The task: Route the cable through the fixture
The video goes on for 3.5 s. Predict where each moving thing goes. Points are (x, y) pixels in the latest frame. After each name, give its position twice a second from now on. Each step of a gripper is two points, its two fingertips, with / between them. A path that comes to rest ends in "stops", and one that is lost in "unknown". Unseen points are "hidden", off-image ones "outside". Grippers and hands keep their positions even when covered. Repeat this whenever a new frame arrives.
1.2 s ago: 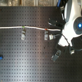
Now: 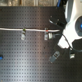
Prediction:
white cable with green and red marks: (34, 30) (34, 29) (34, 29) (35, 28) (35, 27) (35, 27) (34, 27) (33, 27)
robot's right gripper: (64, 34)/(64, 33) (63, 33)/(64, 33) (63, 33)/(63, 32) (64, 31)/(65, 31) (65, 30)/(66, 30) (64, 31)/(65, 30) (64, 30)/(65, 30) (61, 30)/(62, 30)

